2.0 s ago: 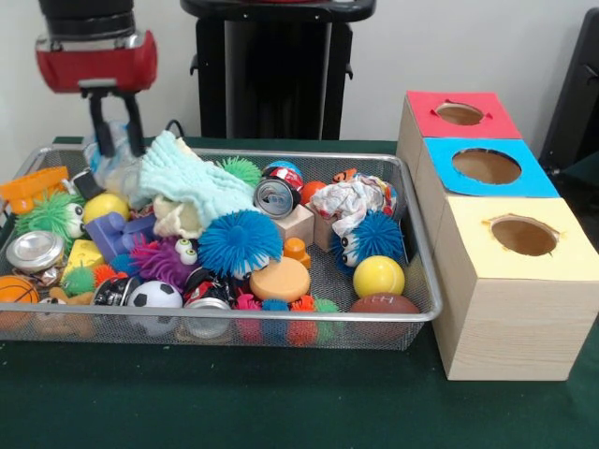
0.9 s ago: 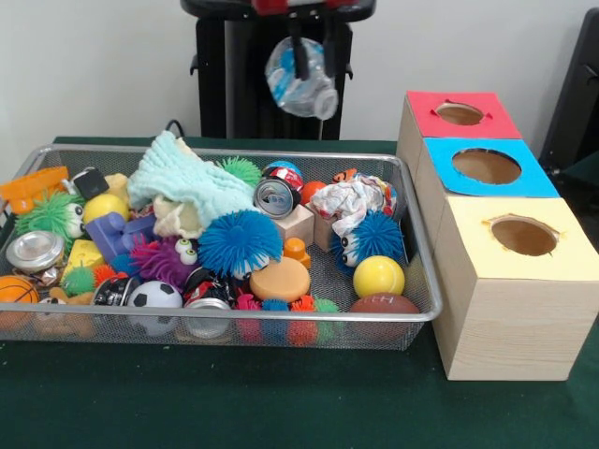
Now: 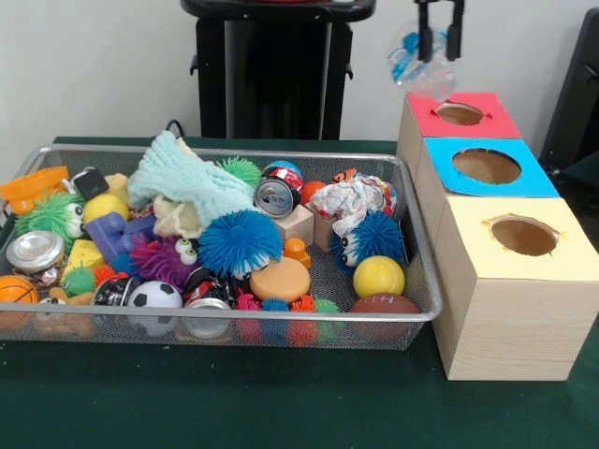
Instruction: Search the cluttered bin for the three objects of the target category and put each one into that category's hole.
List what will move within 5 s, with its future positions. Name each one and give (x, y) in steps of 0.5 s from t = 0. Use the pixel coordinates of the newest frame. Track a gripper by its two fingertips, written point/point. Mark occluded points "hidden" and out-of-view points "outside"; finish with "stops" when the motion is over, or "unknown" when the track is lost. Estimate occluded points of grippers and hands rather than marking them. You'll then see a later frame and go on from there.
crushed clear plastic bottle: (422, 63) (462, 64) (462, 85) (451, 113) (474, 123) (492, 128) (493, 137) (487, 154) (481, 171) hidden hidden
gripper: (442, 60)/(432, 61) (488, 61)/(478, 61) (470, 96)/(461, 96) (468, 124)/(459, 124) (495, 133)/(487, 132) (509, 135)/(502, 134) (506, 148)/(499, 147) (503, 159)/(487, 158) (505, 162)/(468, 158) (497, 163)/(458, 158) (397, 138)/(357, 130)

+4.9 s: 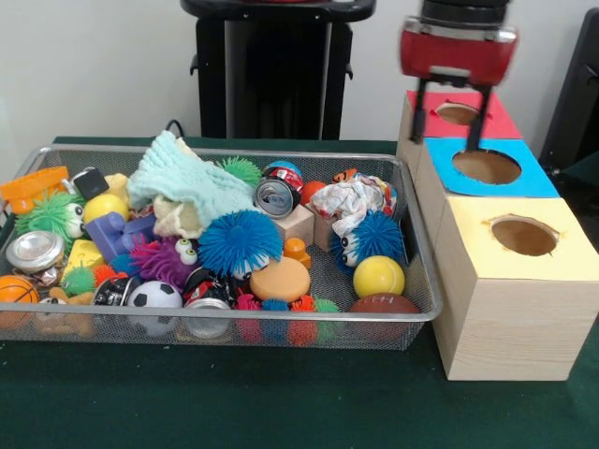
mint green knitted cloth: (190, 181) (190, 181) (190, 181) (190, 182) (193, 185) (198, 193) (223, 198) (244, 197) (251, 192) (258, 189) (257, 192)
cream knitted cloth: (180, 206) (180, 206) (180, 206) (180, 207) (181, 211) (188, 220) (215, 224) (242, 229) (254, 232) (261, 237) (261, 242)
large blue spiky ball: (241, 244) (241, 244) (241, 244) (241, 244) (241, 243) (241, 242) (263, 251) (293, 253) (301, 252) (305, 254) (303, 258)
purple toy block: (141, 231) (141, 231) (141, 231) (141, 231) (142, 231) (150, 234) (176, 235) (198, 228) (210, 221) (225, 220) (229, 222)
purple spiky toy with eyes: (168, 261) (168, 261) (168, 261) (168, 261) (168, 261) (169, 261) (183, 260) (196, 259) (202, 257) stops
crushed red and black soda can: (278, 193) (278, 193) (278, 193) (278, 193) (278, 193) (285, 194) (305, 198) (325, 199) stops
peach round disc: (280, 281) (280, 281) (280, 281) (280, 281) (280, 281) (281, 281) (301, 286) (326, 289) stops
crumpled white patterned paper: (352, 201) (352, 201) (352, 201) (352, 201) (352, 201) (352, 201) (360, 199) (367, 195) stops
gripper: (450, 148)/(410, 141) (268, 130)/(232, 120) (138, 153)/(108, 143) (121, 180)/(91, 171) (161, 215)/(132, 210) (183, 241)/(154, 237) (216, 245)/(185, 242) (256, 238)/(225, 234) (268, 230)/(236, 225) (287, 238)/(255, 233) (289, 247)/(257, 242)

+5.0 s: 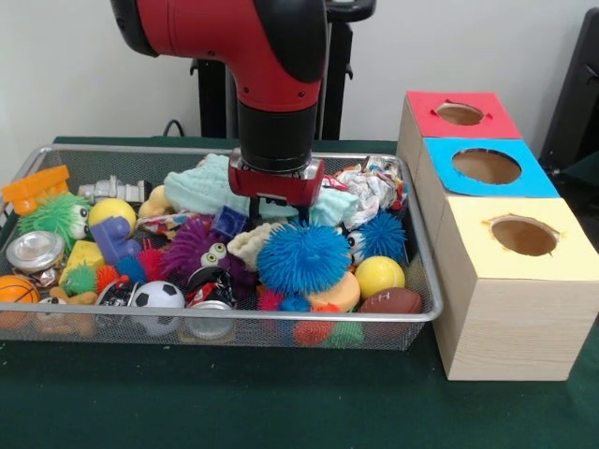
mint green knitted cloth: (256, 192) (255, 195) (254, 203) (255, 207) (256, 205) (246, 202) (244, 203) stops
cream knitted cloth: (261, 242) (274, 246) (300, 255) (311, 259) (313, 258) (287, 262) (283, 263) stops
large blue spiky ball: (303, 258) (308, 267) (319, 281) (326, 287) (325, 287) (308, 285) stops
purple toy block: (229, 223) (239, 228) (269, 233) (282, 235) (284, 226) (240, 246) stops
purple spiky toy with eyes: (206, 256) (205, 256) (204, 256) (203, 256) (202, 256) (190, 255) stops
gripper: (289, 247)/(257, 242) (298, 252)/(266, 247) (334, 266)/(299, 261) (347, 269)/(311, 264) (349, 268)/(313, 263) (347, 217)/(308, 213) (265, 140)/(229, 136) (236, 125)/(203, 120) (263, 152)/(231, 148) (277, 190)/(247, 187) (279, 223)/(250, 220)

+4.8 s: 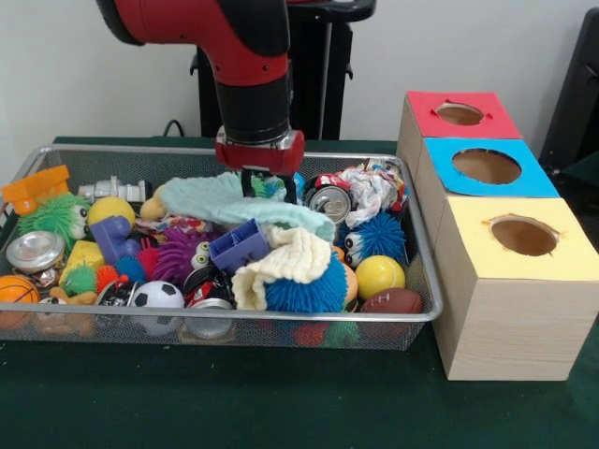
mint green knitted cloth: (244, 205) (231, 206) (217, 207) (212, 208) (212, 208) (212, 208) (212, 208) (221, 210) (232, 213) (238, 215) (244, 216)
cream knitted cloth: (283, 263) (277, 264) (273, 263) (272, 262) (272, 262) (272, 262) (272, 262) (268, 263) (263, 265) stops
gripper: (281, 218)/(252, 214) (267, 214)/(238, 211) (170, 191)/(139, 185) (64, 183)/(31, 176) (79, 169)/(44, 163) (144, 163)/(108, 159) (193, 170)/(158, 167) (233, 220)/(201, 219) (248, 249)/(217, 250) (252, 256)/(221, 256) (258, 254)/(227, 253)

